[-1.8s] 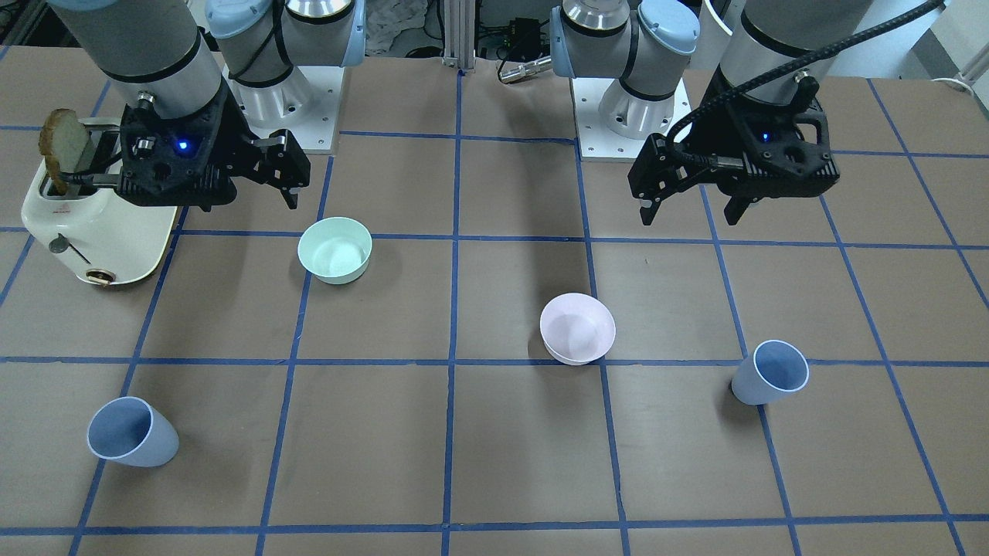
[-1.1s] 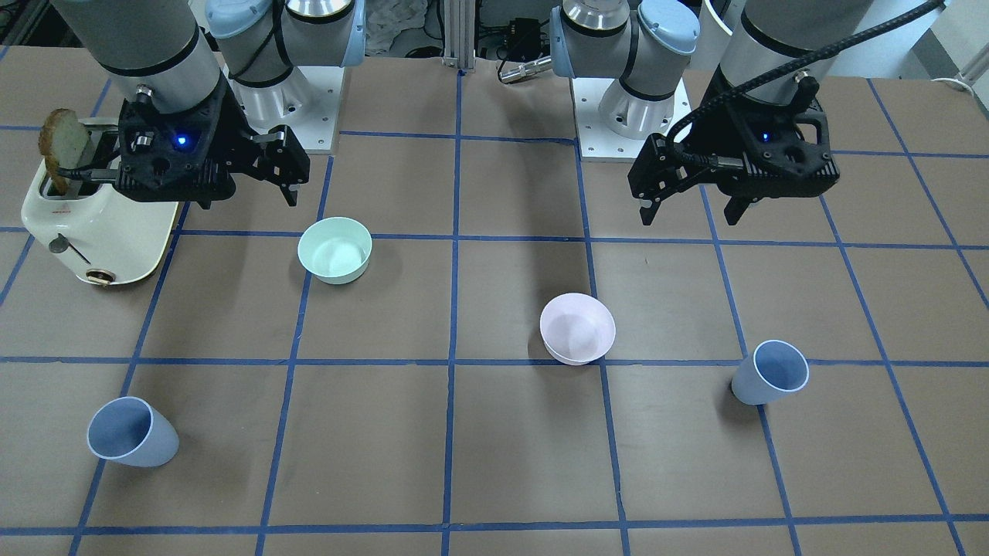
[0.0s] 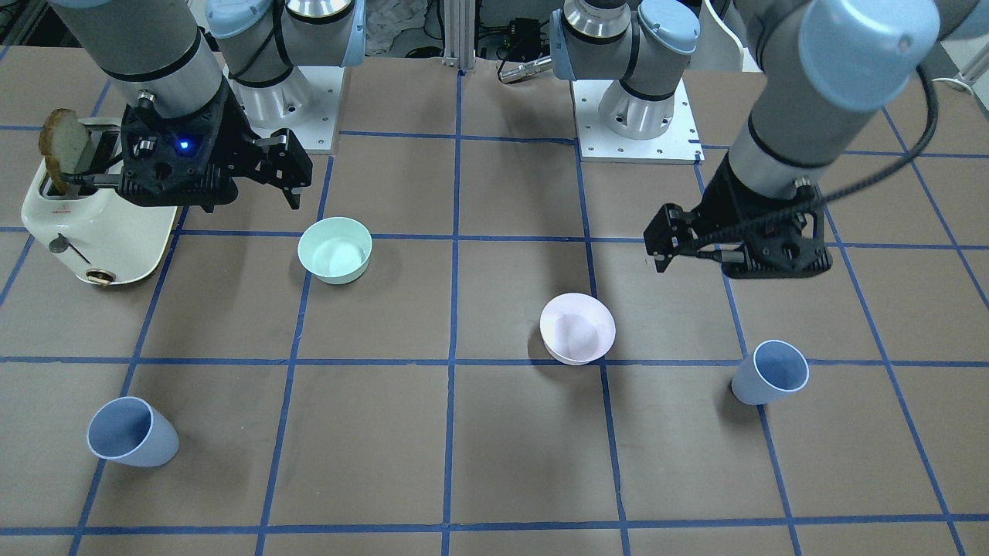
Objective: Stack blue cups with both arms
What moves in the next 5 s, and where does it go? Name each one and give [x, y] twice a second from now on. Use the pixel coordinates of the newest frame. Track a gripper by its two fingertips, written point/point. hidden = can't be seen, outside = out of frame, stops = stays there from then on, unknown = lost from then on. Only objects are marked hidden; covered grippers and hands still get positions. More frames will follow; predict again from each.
blue cup: [770, 372] [770, 372] [771, 375] [773, 378] [752, 388] [693, 412] [586, 390] [479, 368] [467, 376] [455, 384] [445, 391]
blue cup: [133, 432] [133, 432] [133, 432] [133, 432] [133, 432] [133, 432] [133, 432] [133, 432] [145, 413] [156, 395] [169, 374]
robot's left gripper: [731, 264]/[659, 265] [768, 347]/[703, 346] [779, 358]/[725, 356] [758, 367]/[748, 367] [753, 382]/[749, 381] [672, 400]/[668, 401] [544, 388]/[541, 388] [453, 359]/[449, 360] [431, 355]/[428, 355] [413, 376]/[410, 376] [422, 381]/[419, 381]
robot's right gripper: [294, 204]/[216, 207] [271, 235]/[193, 235] [183, 327]/[101, 332] [113, 426]/[29, 441] [108, 441]/[30, 457] [129, 428]/[58, 443] [137, 424]/[73, 438] [121, 430]/[98, 435] [102, 432]/[99, 432] [104, 414]/[101, 415] [142, 372]/[139, 373]

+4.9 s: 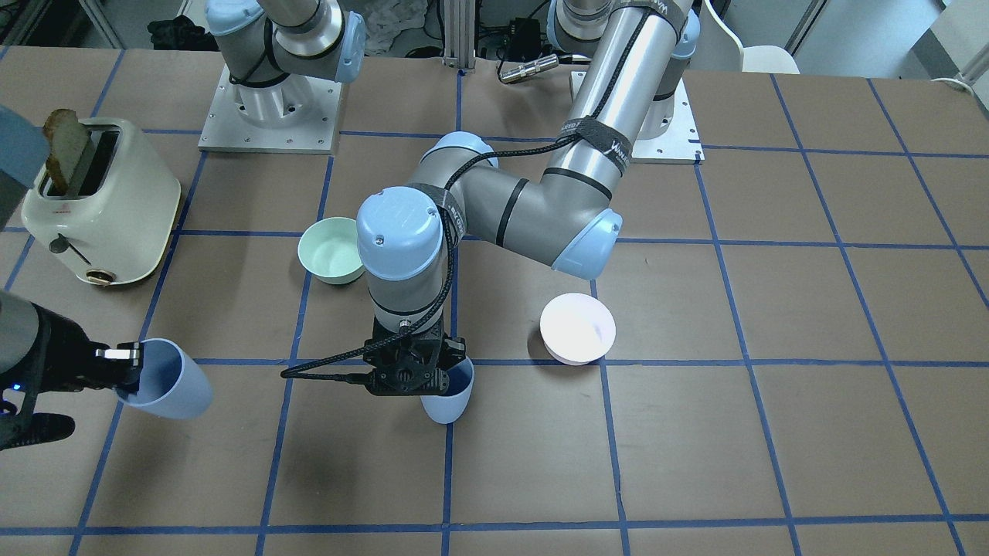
blue cup: [165, 380] [181, 352] [197, 323] [229, 306] [281, 303] [363, 322] [417, 342] [432, 362] [437, 369] stops
robot's left gripper: [420, 382]/[417, 382] [425, 380]/[422, 380] [450, 389]/[414, 389] [496, 394]/[425, 395] [576, 310]/[493, 303] [661, 207]/[584, 202] [692, 207]/[617, 201] [702, 214]/[624, 206] stops
robot's right gripper: [133, 385]/[130, 385] [166, 322]/[162, 323] [174, 313]/[170, 313] [183, 311]/[179, 311] [249, 302]/[245, 302] [340, 313]/[337, 313] [397, 341]/[393, 341] [405, 358]/[401, 357] stops

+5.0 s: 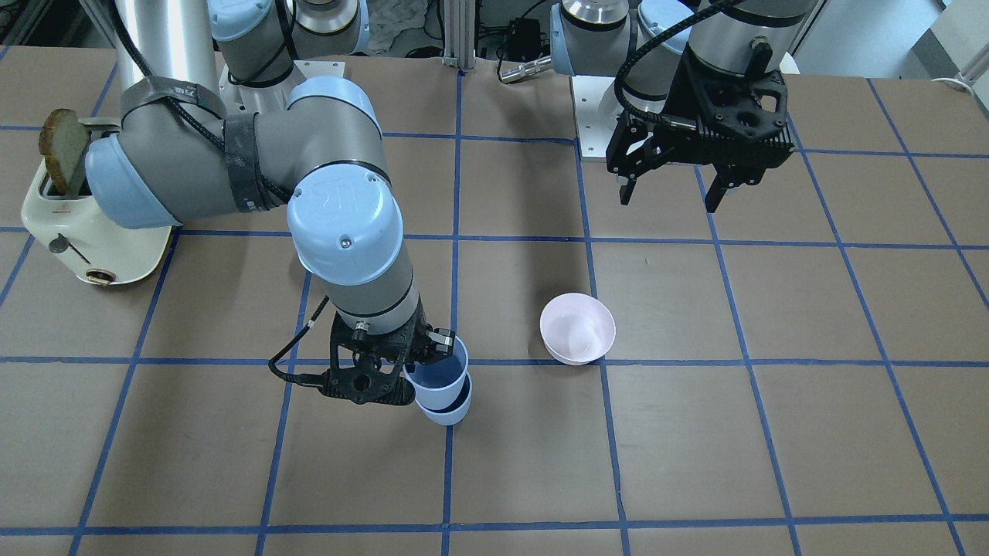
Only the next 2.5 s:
robot's right gripper: [410, 363]/[404, 362] [429, 364]/[380, 358] [379, 344]/[307, 332] [300, 288]/[221, 281] [284, 227]/[205, 220] [279, 218]/[200, 212]

